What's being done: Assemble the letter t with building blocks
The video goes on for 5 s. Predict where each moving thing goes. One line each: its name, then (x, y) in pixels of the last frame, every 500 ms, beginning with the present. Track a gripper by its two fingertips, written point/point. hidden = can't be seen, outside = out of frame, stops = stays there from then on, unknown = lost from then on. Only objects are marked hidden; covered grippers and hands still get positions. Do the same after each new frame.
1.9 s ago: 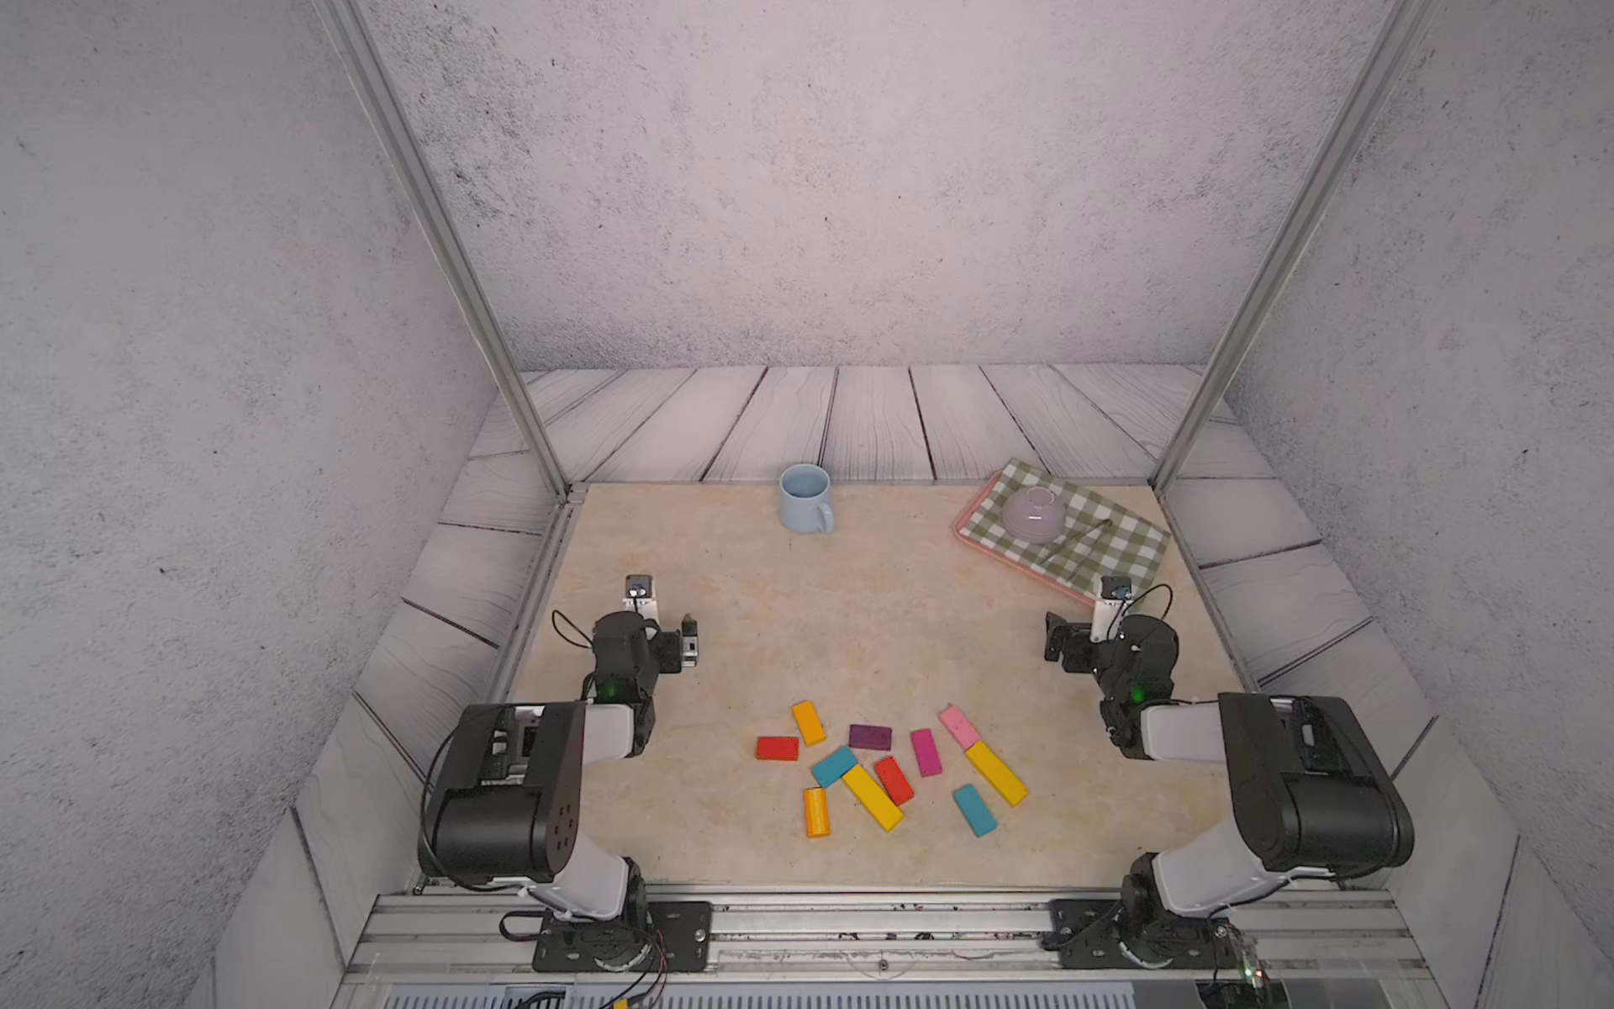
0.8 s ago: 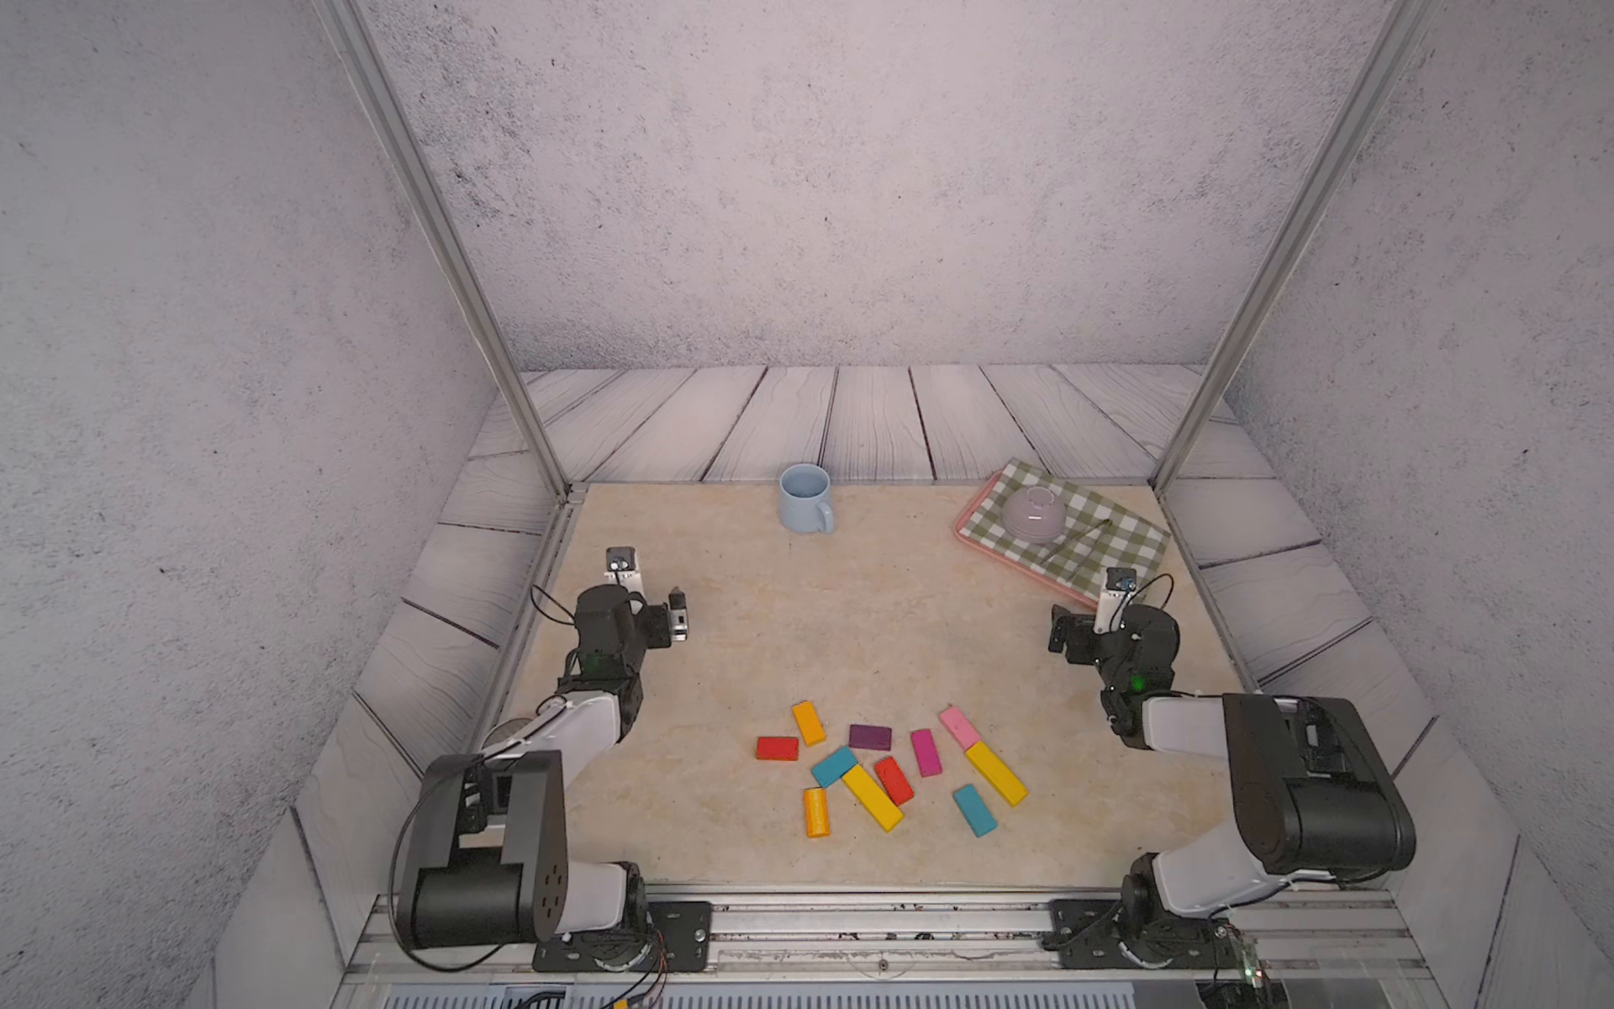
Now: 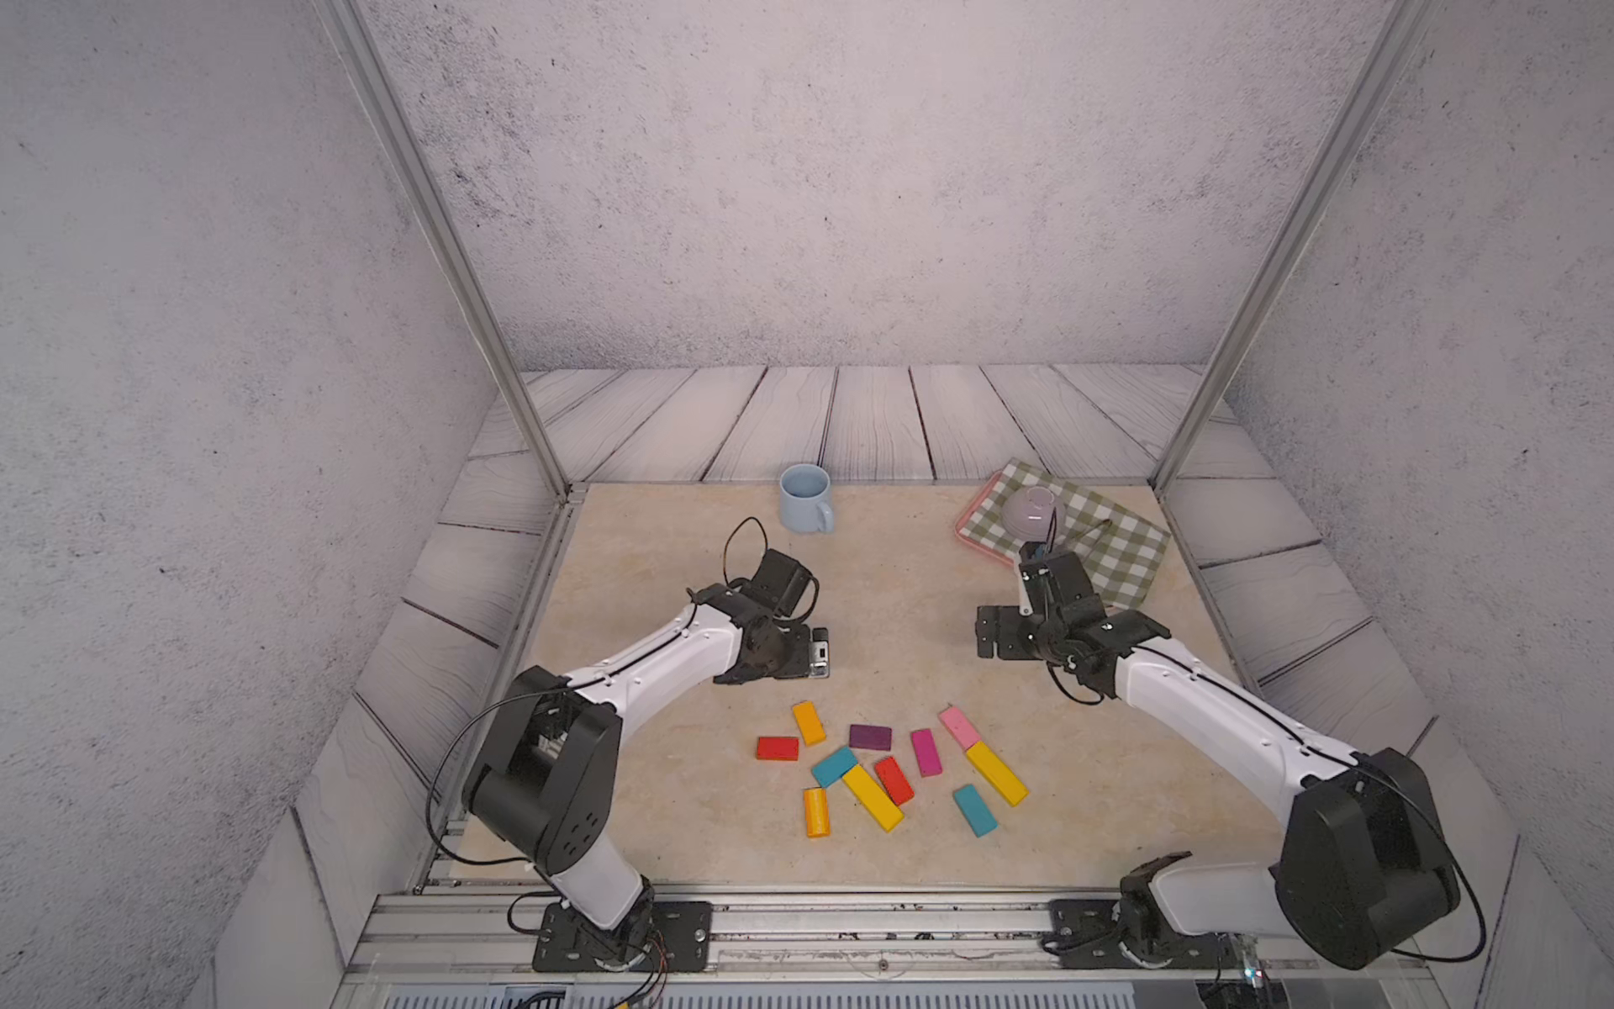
orange block: (807, 721) (807, 721) (807, 721) (807, 723) (809, 705) (802, 677) (801, 658) (806, 652) (804, 651) (804, 651) hidden
robot's left gripper: (760, 669)/(822, 664) (785, 718)/(837, 704) (781, 734)/(827, 716) (793, 732)/(820, 721) (801, 703)/(820, 698) (786, 663)/(805, 663) (797, 662)/(816, 661) (797, 655)/(815, 654) (778, 657)/(828, 654) (777, 692)/(835, 702) (838, 702)/(872, 731)
robot's right gripper: (978, 627)/(1042, 628) (980, 650)/(1048, 648) (983, 654)/(1052, 654) (982, 658)/(1051, 658) (980, 659)/(1049, 660) (979, 662)/(1048, 662) (977, 669)/(1045, 668) stops

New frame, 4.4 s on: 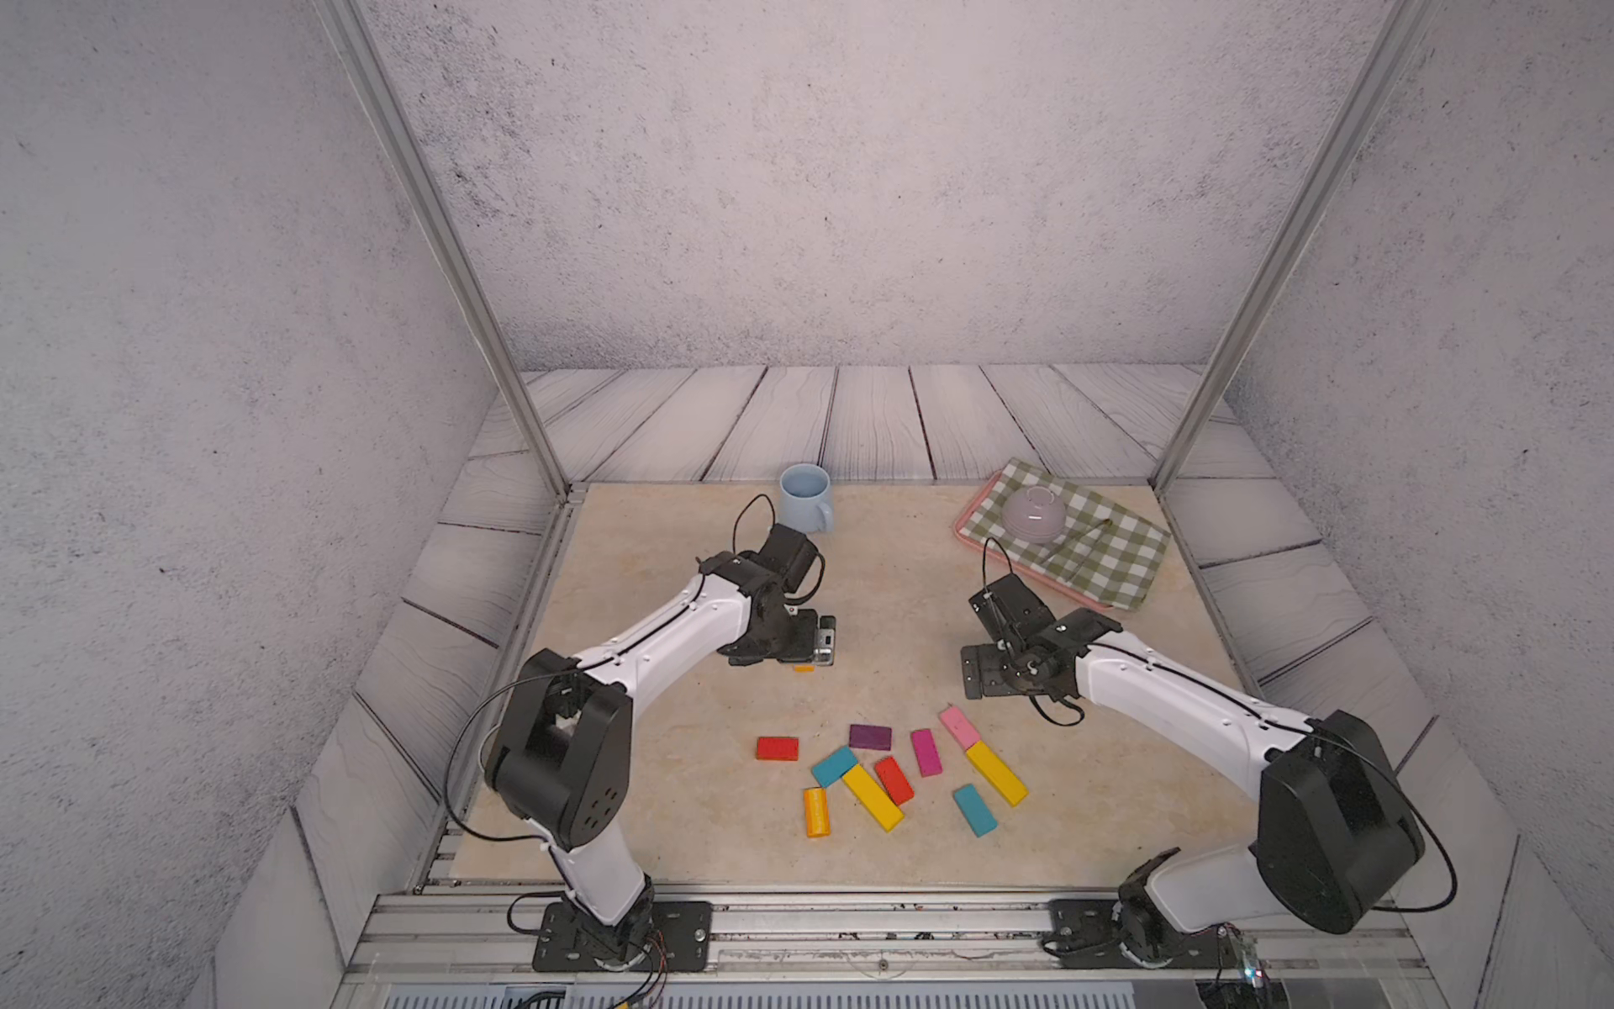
purple block: (870, 737) (870, 737) (870, 737) (870, 737) (868, 735) (861, 729) (817, 693) (789, 679) (791, 694) stops
robot's left gripper: (766, 658)/(829, 659) (826, 706)/(863, 732) (841, 705)/(870, 740) (851, 715)/(877, 749) (850, 714)/(874, 744) (851, 716)/(871, 737) (803, 691)/(822, 696) stops

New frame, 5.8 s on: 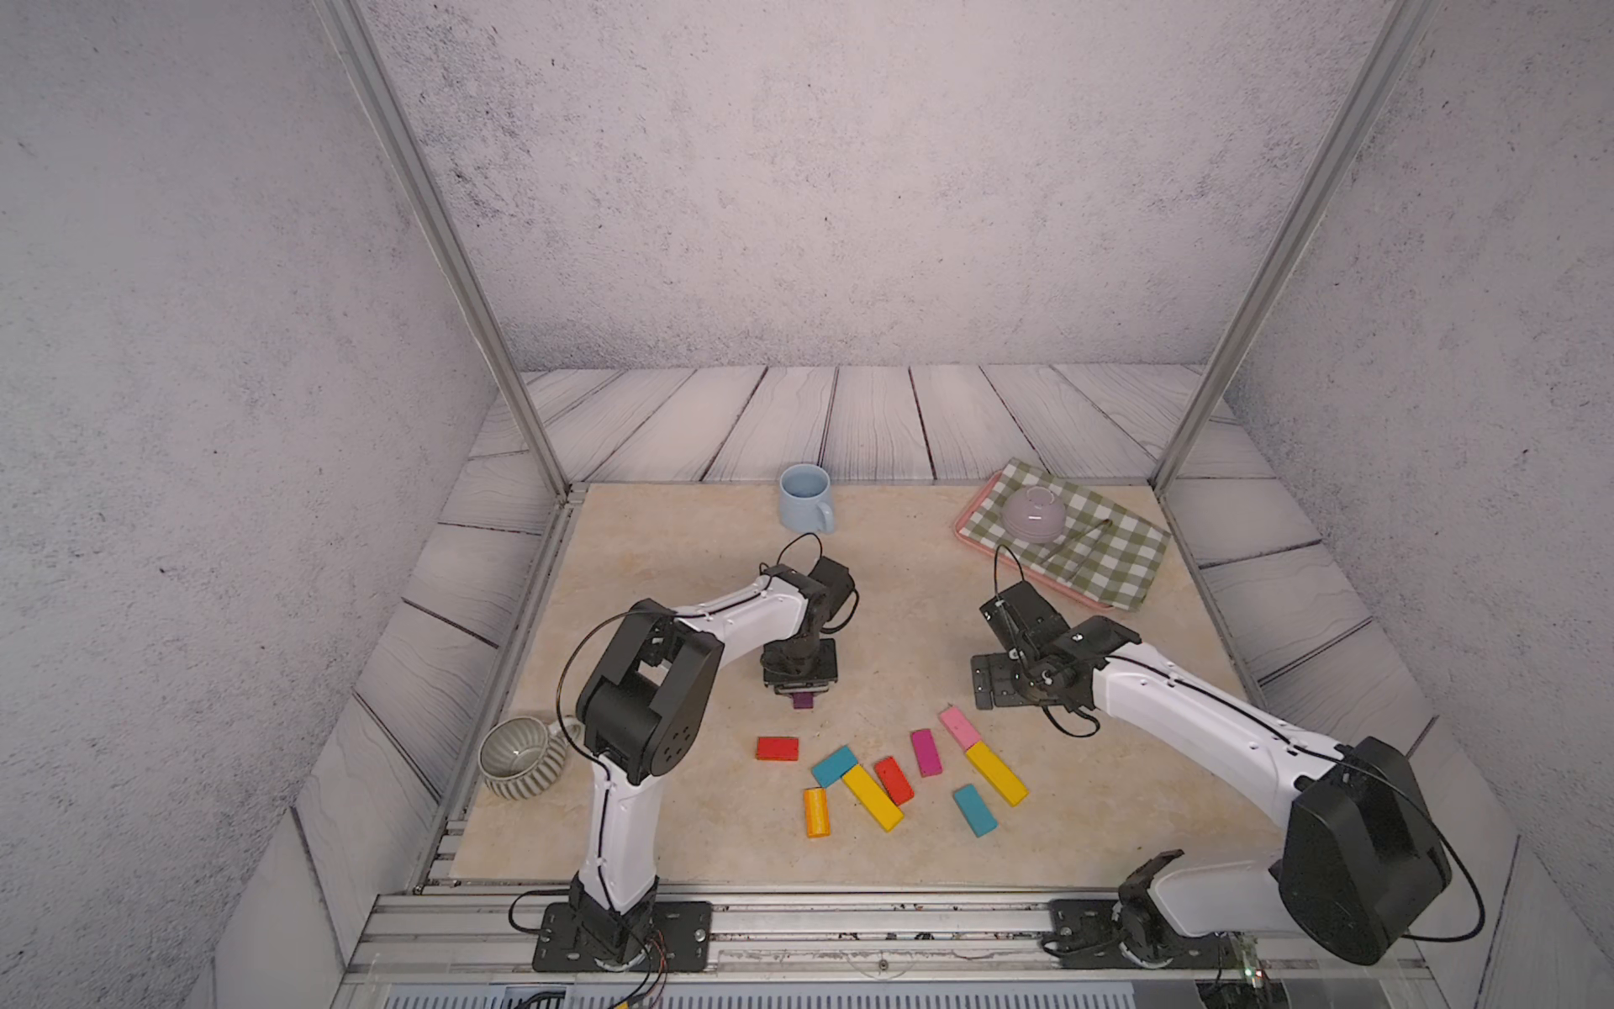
robot's left gripper: (794, 693)/(813, 692) (792, 693)/(811, 693) (793, 694)/(813, 693) (795, 694)/(815, 694) (788, 694)/(820, 693) (773, 667)/(827, 677) (803, 725)/(840, 762) (813, 733)/(839, 771) (821, 750)/(843, 786) stops

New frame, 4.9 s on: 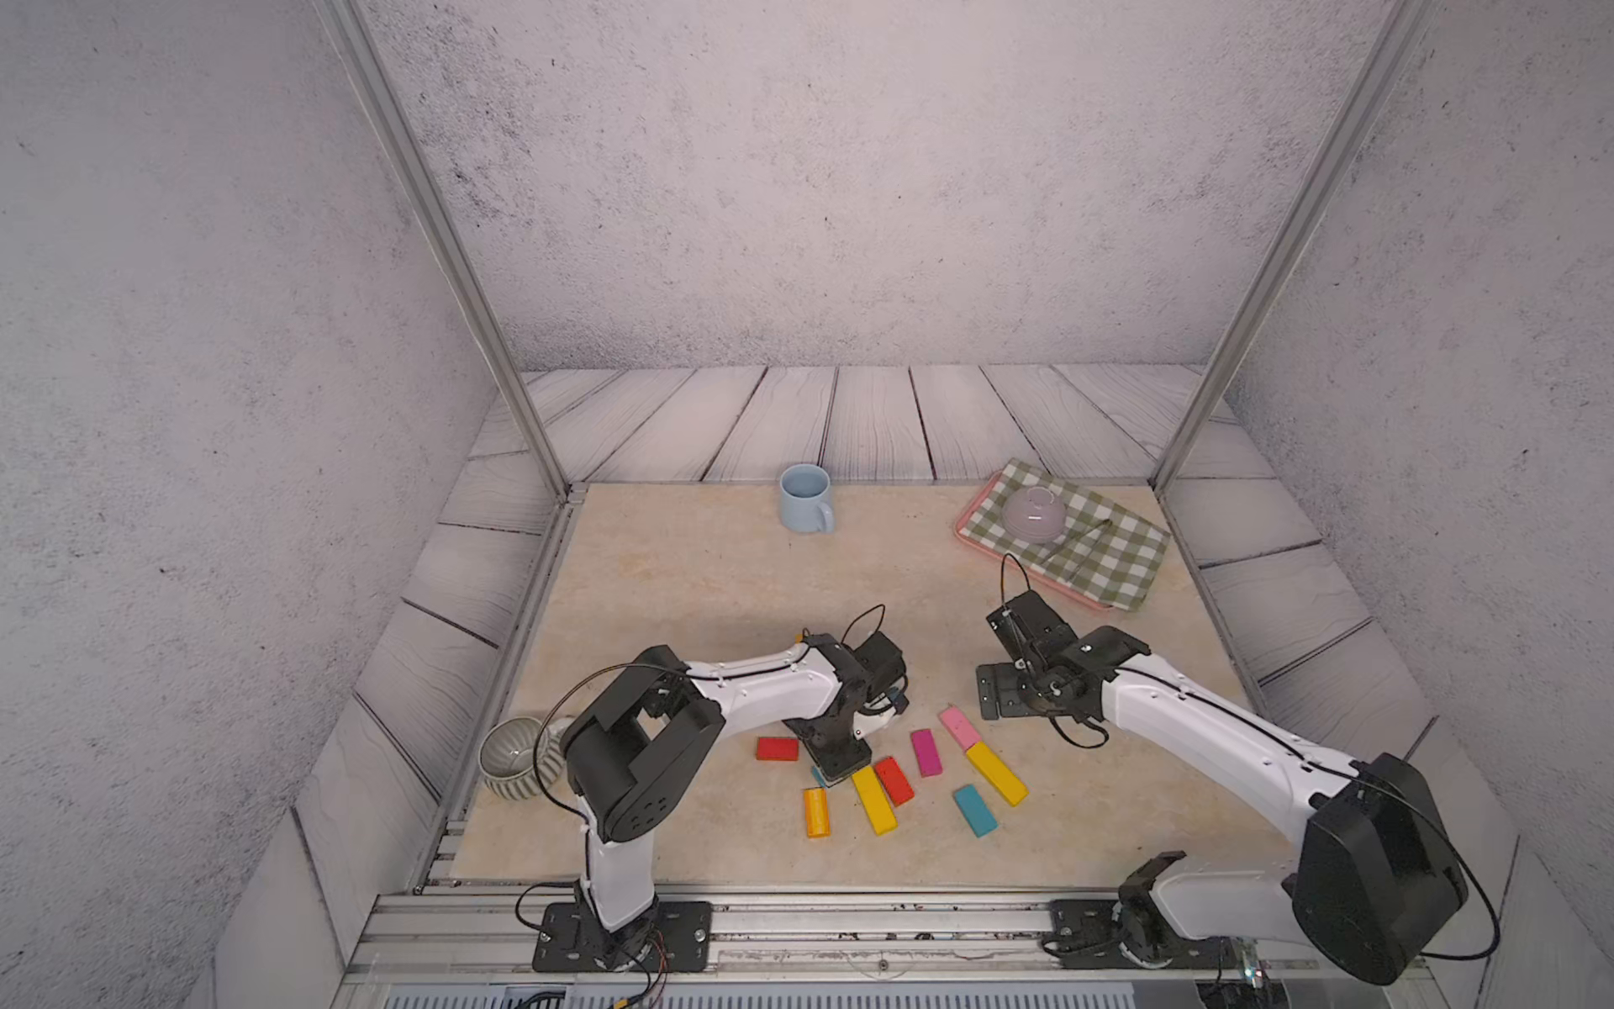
teal block: (835, 764) (832, 759) (807, 724) (782, 689) (764, 662) stops
robot's left gripper: (823, 750)/(841, 781) (822, 751)/(833, 769) (784, 646)/(795, 662) (744, 643)/(747, 661) (761, 653)/(763, 671) (766, 656)/(766, 674) (771, 657)/(772, 675) (772, 655)/(772, 673) (772, 654)/(772, 672) (772, 651)/(772, 673) (769, 614)/(773, 648)
robot's right gripper: (989, 696)/(1058, 692) (989, 695)/(1058, 692) (984, 692)/(1052, 686) (970, 689)/(1036, 681) (964, 683)/(1029, 675) stops

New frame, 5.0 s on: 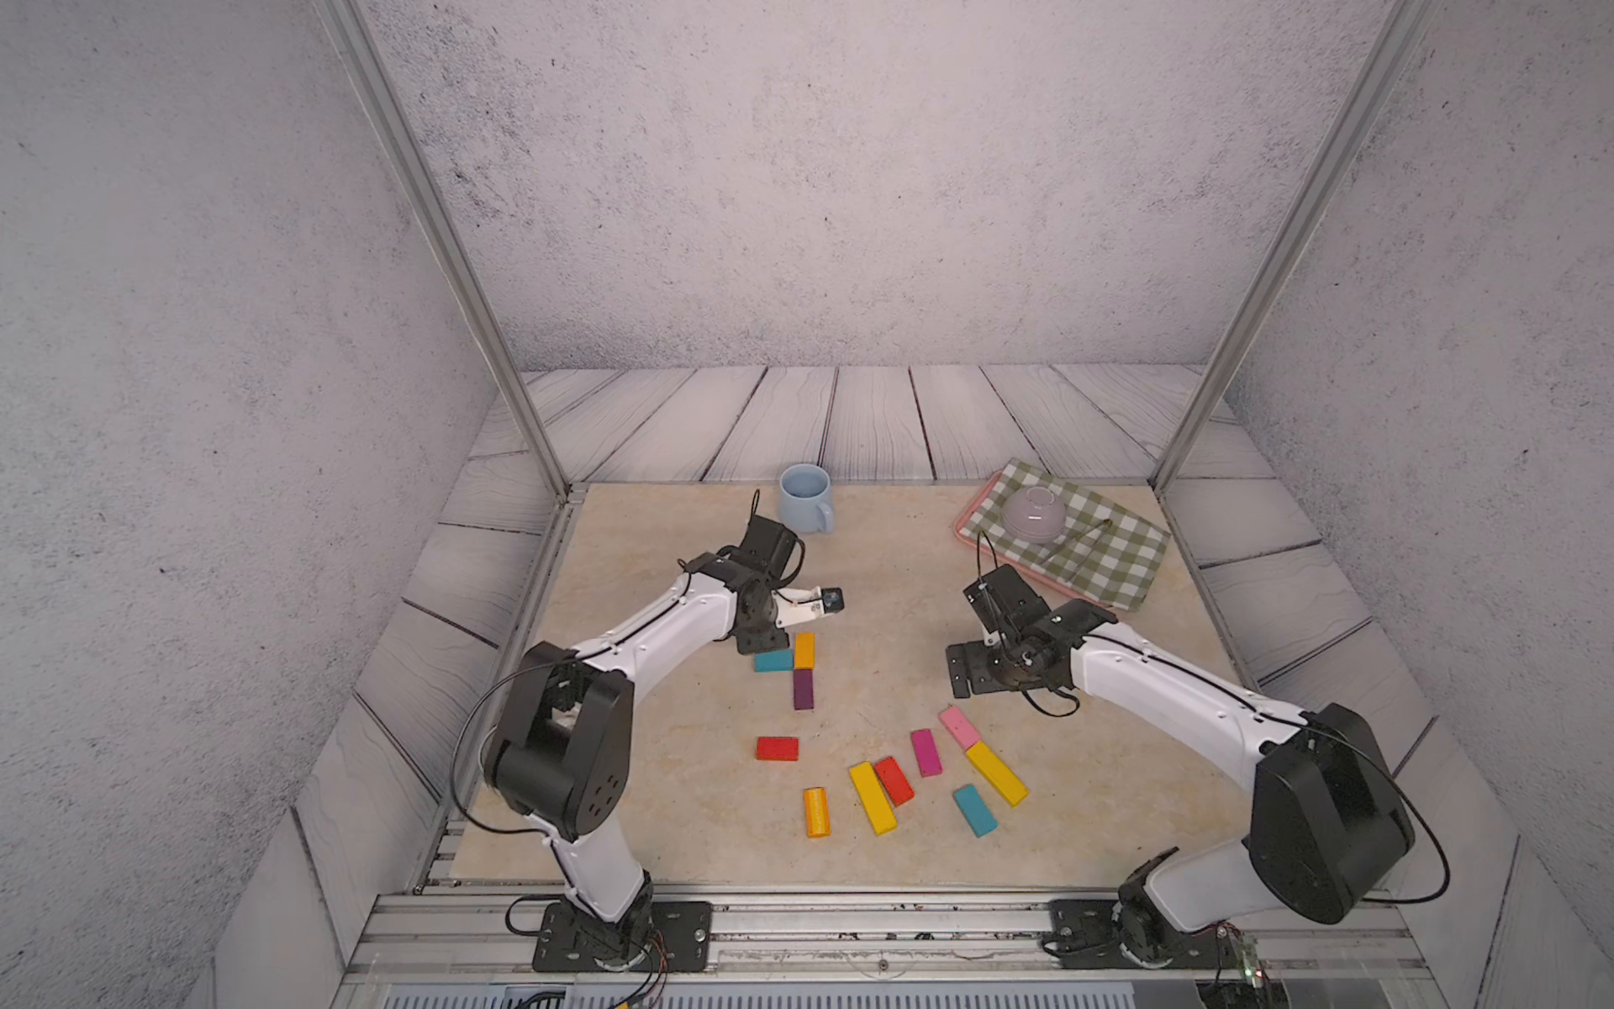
magenta block: (925, 752) (925, 752) (925, 752) (925, 752) (923, 748) (915, 739) hidden (851, 650) (845, 656) stops
robot's left gripper: (768, 607)/(773, 641) (724, 548)/(767, 570) (685, 600)/(730, 603) (694, 612)/(737, 615) (694, 612)/(737, 615) (692, 612)/(735, 615) (668, 611)/(713, 610) (663, 613)/(709, 611) stops
robot's right gripper: (954, 678)/(1018, 669) (890, 735)/(934, 714) (894, 751)/(933, 731) (910, 746)/(942, 736) (912, 760)/(935, 752) (892, 710)/(910, 702) (856, 666)/(863, 649) (851, 670)/(851, 652) (838, 665)/(838, 648) stops

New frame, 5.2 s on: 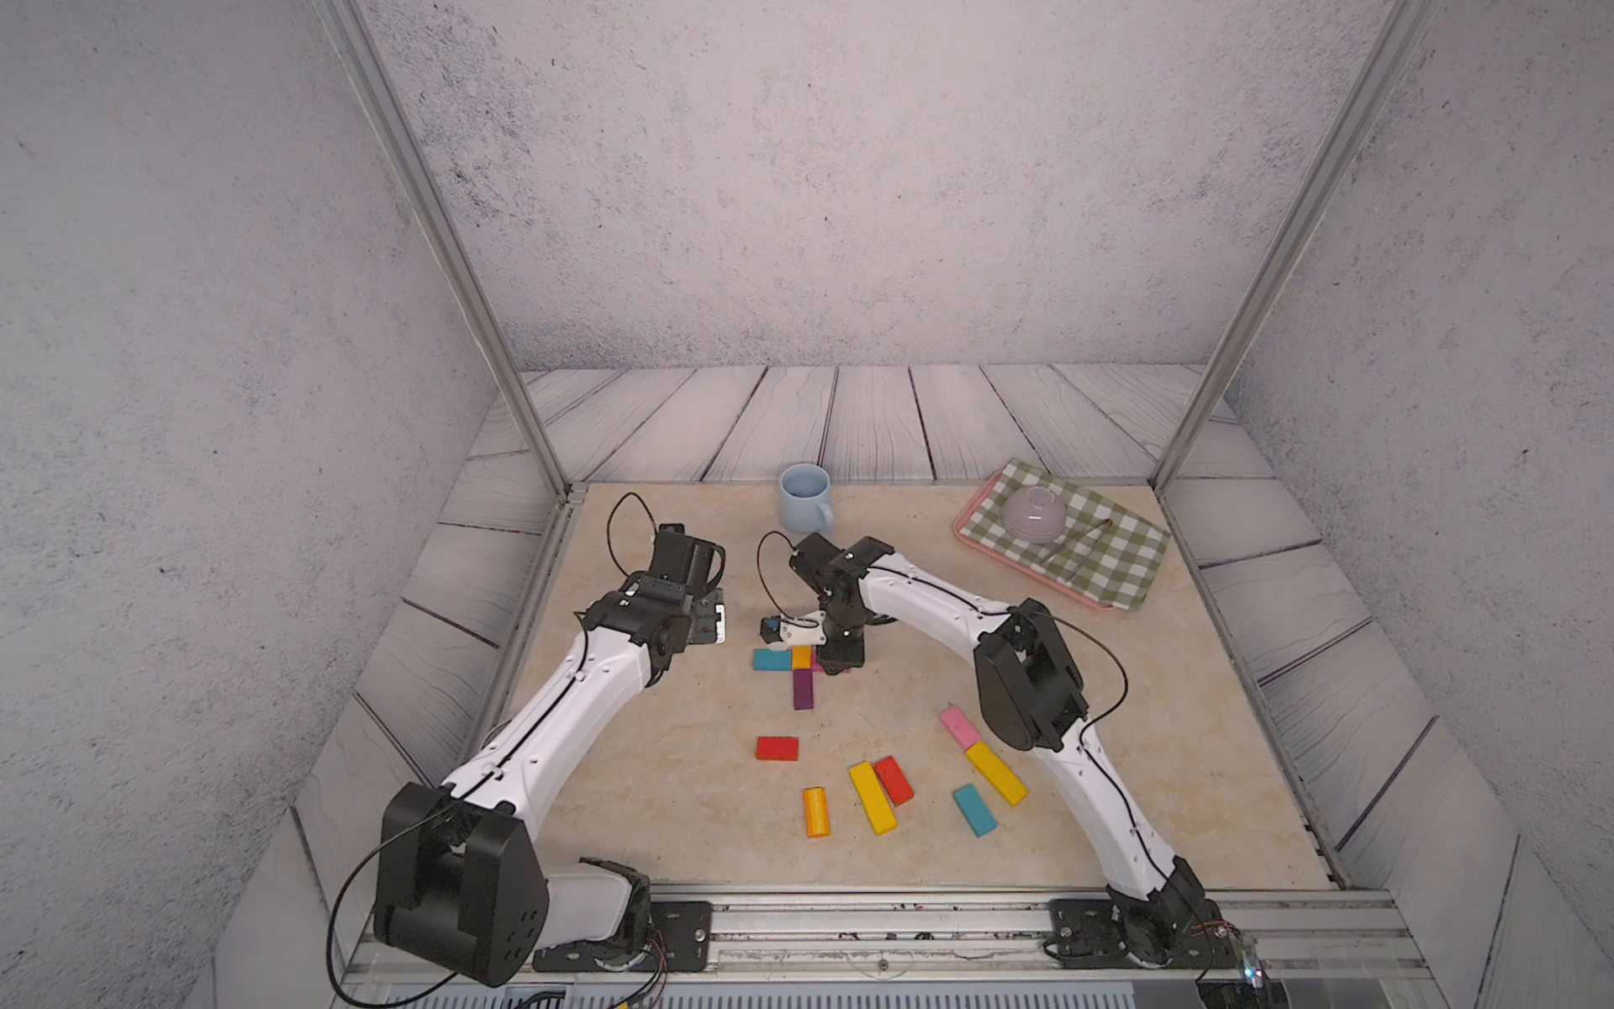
robot's left gripper: (651, 614)/(705, 611) (649, 614)/(703, 611) (658, 622)/(708, 619) (761, 683)/(803, 687) (790, 685)/(824, 687) (787, 697)/(816, 699) (791, 696)/(816, 698) (792, 696)/(812, 696) (790, 695)/(810, 695) (784, 695)/(817, 694) (776, 670)/(828, 685)
robot's right gripper: (828, 674)/(827, 657) (828, 681)/(828, 643) (826, 637)/(852, 582) (909, 635)/(965, 614) (935, 656)/(994, 643) (936, 657)/(995, 646) (934, 660)/(993, 649) (931, 665)/(989, 654) stops

